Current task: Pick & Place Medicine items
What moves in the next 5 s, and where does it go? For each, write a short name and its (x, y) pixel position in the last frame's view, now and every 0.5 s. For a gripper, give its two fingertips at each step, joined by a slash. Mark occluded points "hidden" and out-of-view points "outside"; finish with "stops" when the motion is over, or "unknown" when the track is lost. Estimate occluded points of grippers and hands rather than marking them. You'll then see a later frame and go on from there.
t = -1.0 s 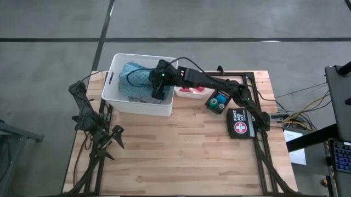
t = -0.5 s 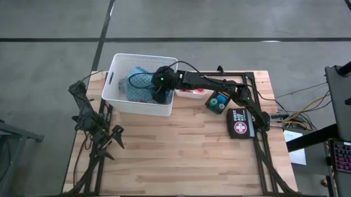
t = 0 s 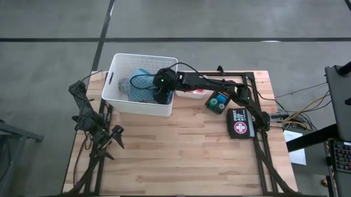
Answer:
robot's right gripper: (156, 88)/(158, 84) (153, 93)/(157, 83) (153, 93)/(157, 82) (149, 96)/(151, 82) (146, 132)/(142, 116) (160, 134)/(157, 119) (195, 128)/(193, 113) (217, 124)/(216, 111) (221, 127)/(220, 114) stops

